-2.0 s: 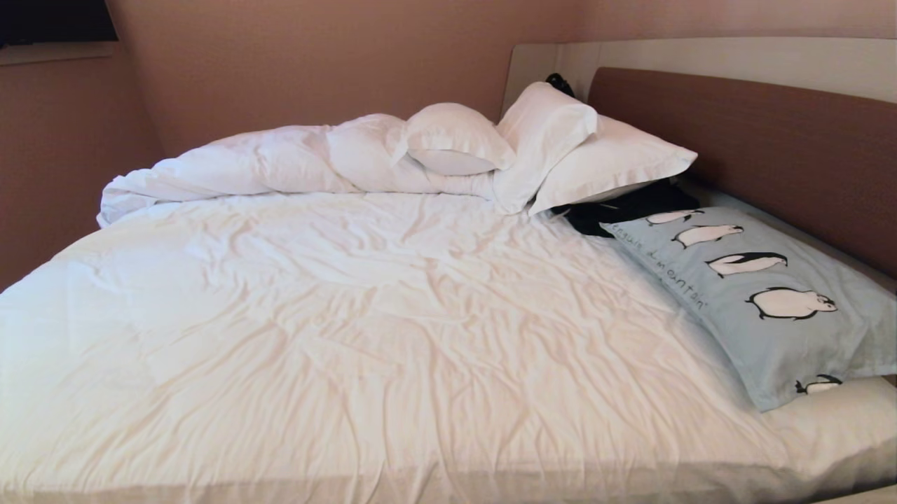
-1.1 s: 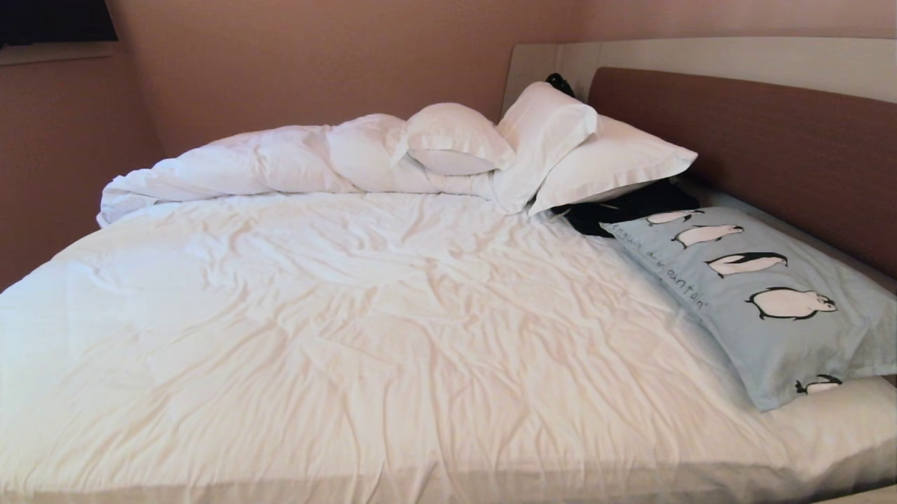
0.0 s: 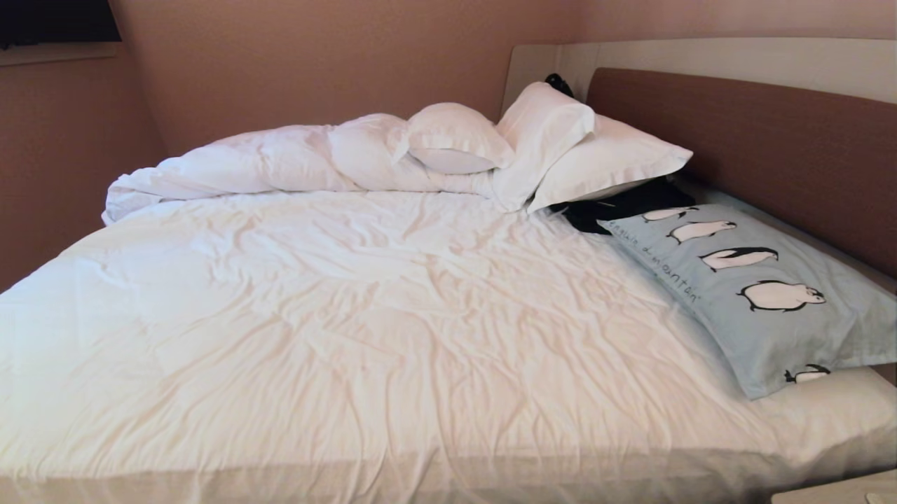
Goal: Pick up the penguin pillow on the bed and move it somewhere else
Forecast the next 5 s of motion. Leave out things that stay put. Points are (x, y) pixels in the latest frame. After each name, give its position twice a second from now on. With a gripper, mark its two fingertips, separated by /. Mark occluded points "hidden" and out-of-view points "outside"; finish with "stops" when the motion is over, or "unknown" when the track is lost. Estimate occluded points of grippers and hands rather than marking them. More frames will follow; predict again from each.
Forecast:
robot's right gripper: outside outside outside outside outside outside outside outside outside outside (883, 279)/(883, 279)

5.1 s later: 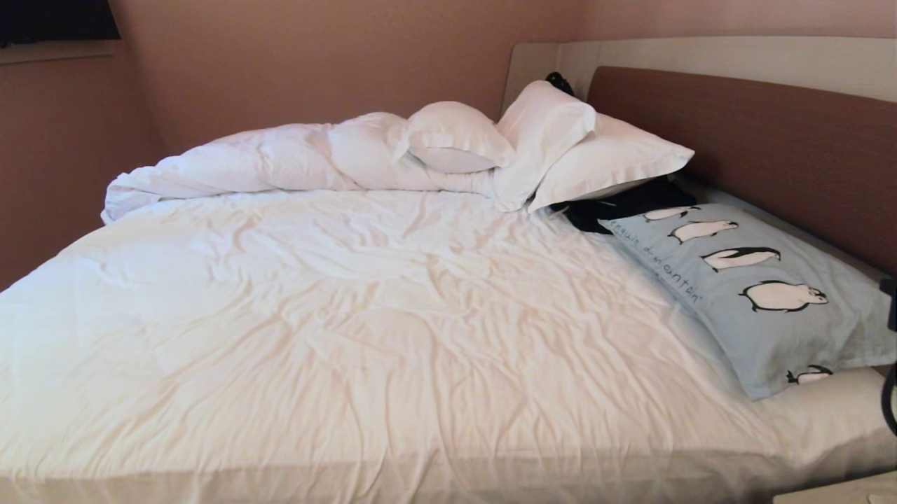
robot's right gripper: (875, 276)/(875, 276) (830, 262)/(830, 262) (804, 257)/(804, 257) (820, 245)/(820, 245) (815, 284)/(834, 289) (787, 290)/(839, 305) (756, 297)/(809, 321) (725, 313)/(771, 338) (717, 326)/(761, 351) (719, 333)/(758, 355) (726, 340)/(748, 353)

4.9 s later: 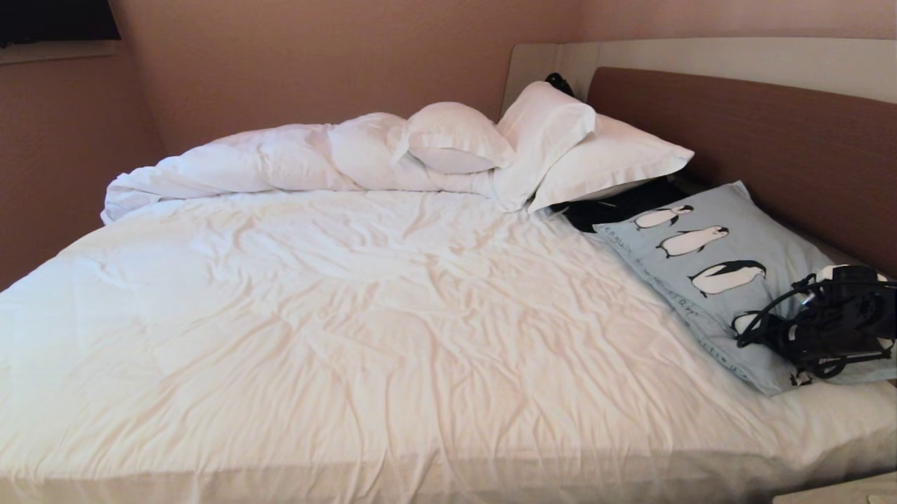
blue penguin pillow: (750, 286) (751, 286) (756, 288) (763, 287) (776, 279) (791, 276) (805, 255) (820, 263) (836, 262) (846, 260) (862, 254)
robot's right gripper: (726, 340)/(748, 353) (729, 338)/(751, 351) (743, 335)/(752, 340) (755, 326)/(756, 327) (775, 295)/(775, 295) (812, 245)/(813, 245) (864, 178)/(865, 178) outside outside outside outside

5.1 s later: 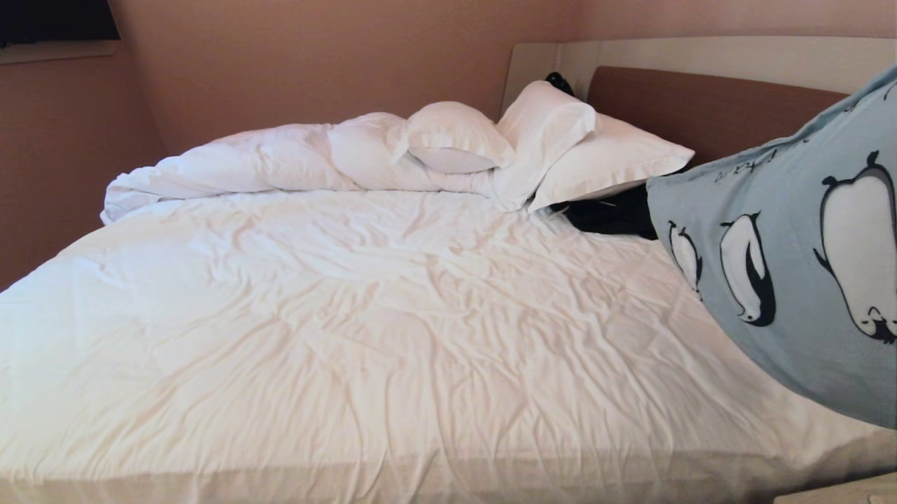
blue penguin pillow: (866, 252) (864, 265) (861, 278) (855, 286) (860, 289) (857, 291) (861, 290) hidden hidden hidden hidden

